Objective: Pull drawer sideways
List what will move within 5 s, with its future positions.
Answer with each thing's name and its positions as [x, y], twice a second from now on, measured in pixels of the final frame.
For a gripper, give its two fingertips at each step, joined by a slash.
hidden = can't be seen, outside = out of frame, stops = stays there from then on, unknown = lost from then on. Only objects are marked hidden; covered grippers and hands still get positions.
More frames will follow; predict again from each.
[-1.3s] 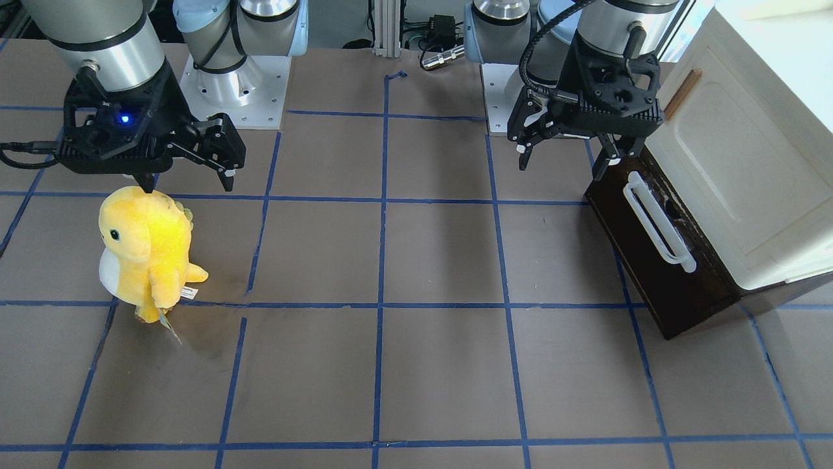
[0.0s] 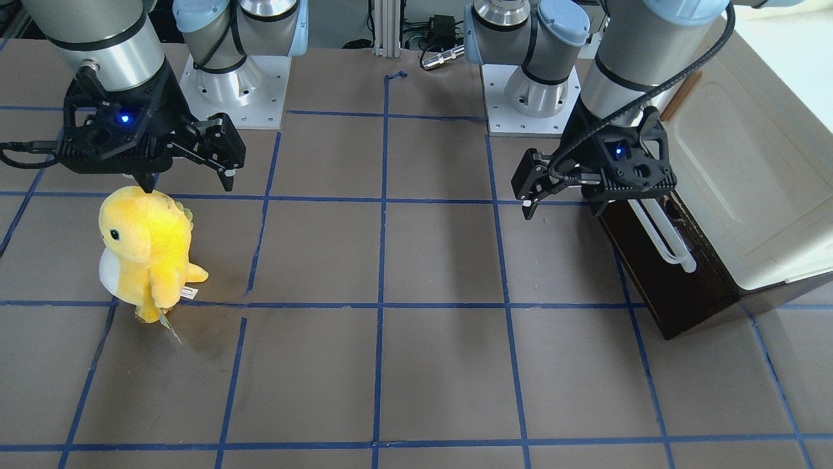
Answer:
robot's left gripper: [586, 214]/[525, 219] [562, 225]/[506, 238] [574, 229]/[524, 249] [613, 221]/[567, 243] [642, 222]/[598, 244] [669, 221]/[626, 242] [673, 223]/[633, 243] [676, 223]/[641, 240] [673, 223]/[641, 238] stops

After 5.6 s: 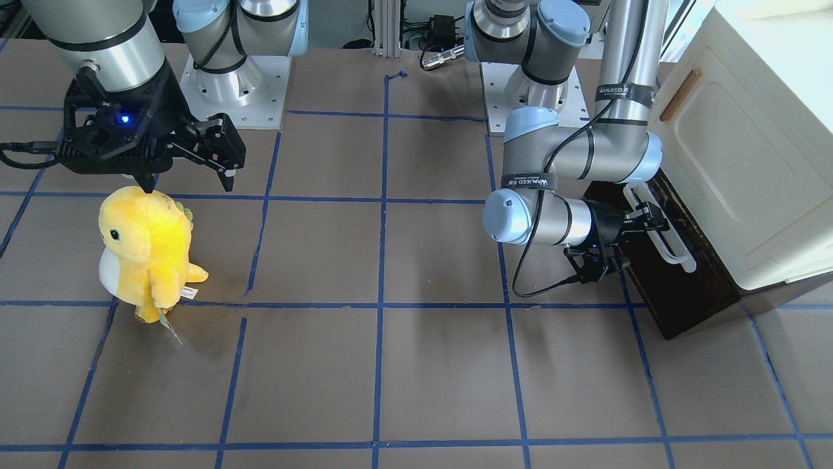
dark brown drawer with white handle: [724, 221] [724, 221] [724, 222] [724, 222] [724, 223] [719, 225] [711, 228] [701, 230] [690, 232] [679, 234] [674, 235]
robot's left gripper: [667, 223]/[646, 233] [666, 224]/[648, 232] [664, 225]/[650, 231] [661, 226]/[652, 230] [661, 228]/[652, 232] [658, 230]/[649, 235] [648, 236]/[638, 240] [635, 241]/[625, 244] [615, 246]/[606, 249] [610, 246]/[601, 250] [607, 246]/[598, 250]

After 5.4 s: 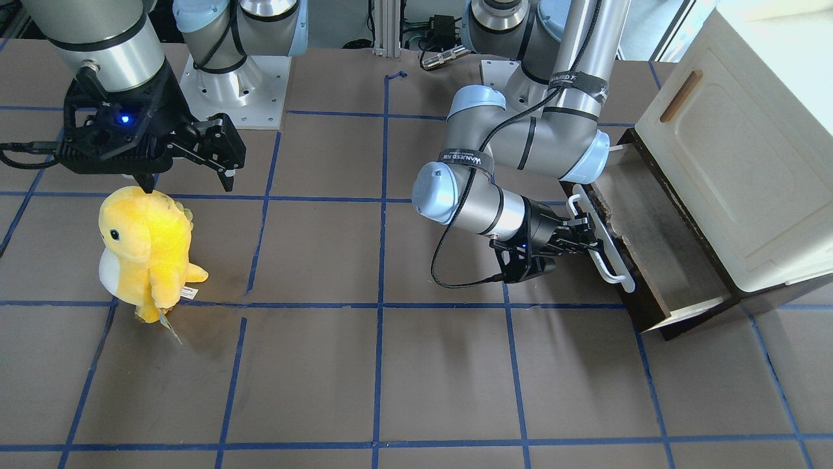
robot's left gripper: [602, 247]/[593, 250] [601, 246]/[591, 249] [613, 237]/[579, 250] [618, 236]/[583, 249] [620, 240]/[583, 252] [618, 240]/[581, 252] [621, 239]/[584, 251] [625, 238]/[588, 249] [627, 240]/[586, 251] [604, 230]/[552, 236] [580, 197]/[523, 196]

